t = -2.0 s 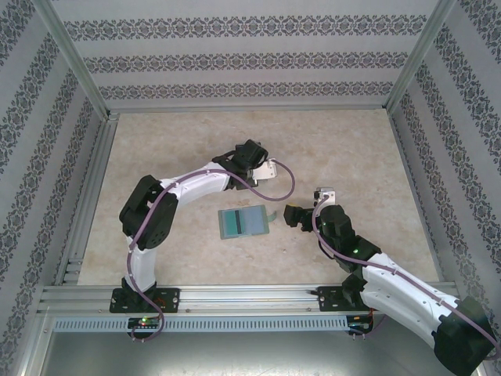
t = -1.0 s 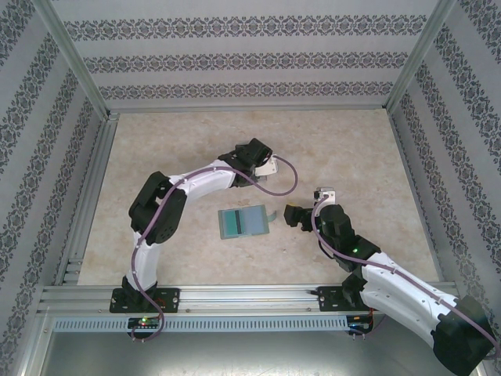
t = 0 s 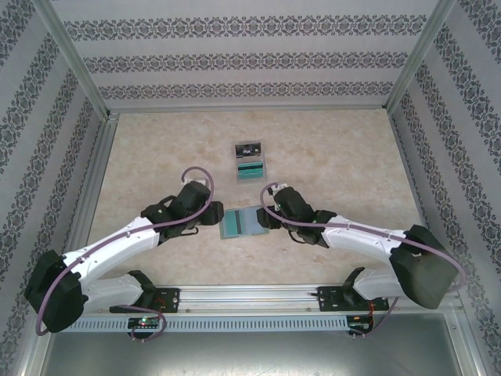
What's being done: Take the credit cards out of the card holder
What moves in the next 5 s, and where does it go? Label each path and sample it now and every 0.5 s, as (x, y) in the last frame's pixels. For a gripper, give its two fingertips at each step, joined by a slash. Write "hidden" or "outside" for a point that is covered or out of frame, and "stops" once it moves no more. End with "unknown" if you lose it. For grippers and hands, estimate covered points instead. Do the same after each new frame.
robot's left gripper: (204, 208)/(220, 208) (224, 221)/(224, 221) (227, 224)/(228, 224) (226, 227)/(226, 227) (226, 227)/(227, 227) (226, 227)/(226, 227) (226, 227)/(226, 227) (230, 225)/(231, 225) stops
robot's right gripper: (260, 210)/(272, 207) (246, 213)/(250, 212) (241, 218)/(243, 217) (240, 220)/(244, 220) (240, 220)/(242, 220) (243, 219)/(244, 219) (248, 218)/(248, 218) (248, 218)/(248, 218) (247, 218)/(248, 218) (245, 218)/(249, 219) (244, 218)/(245, 218)

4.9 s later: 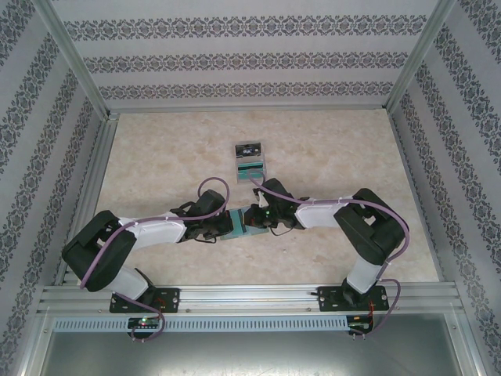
teal card with black stripe: (238, 222) (246, 219) (259, 203) hidden hidden hidden hidden hidden hidden (250, 170) (250, 170)
robot's left gripper: (232, 226)/(232, 226) (231, 225)/(232, 225) (219, 213)/(229, 210) (188, 217)/(208, 211) (179, 223)/(198, 217) (174, 225)/(194, 219) (175, 227)/(195, 221) (175, 227)/(195, 221) (176, 228)/(198, 221) (176, 205)/(204, 198) (158, 158)/(186, 154)
robot's right gripper: (244, 219)/(245, 219) (253, 214)/(254, 214) (268, 194)/(268, 194) (262, 174)/(262, 174) (252, 173)/(252, 172) (255, 168)/(255, 167) (253, 170)/(253, 166) (253, 168)/(254, 161) (263, 154)/(270, 142) (299, 164)/(328, 156) (337, 171)/(367, 176)

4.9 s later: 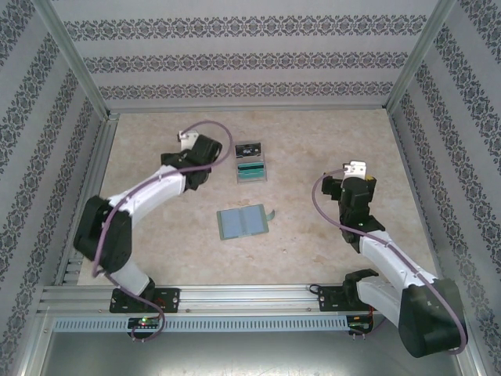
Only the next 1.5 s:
robot's left gripper: (169, 158)/(197, 156) (130, 179)/(158, 174) (138, 179)/(165, 175) (147, 177)/(174, 175)
robot's right gripper: (334, 172)/(364, 175) (334, 173)/(362, 176) (329, 169)/(357, 171) (328, 168)/(356, 169)

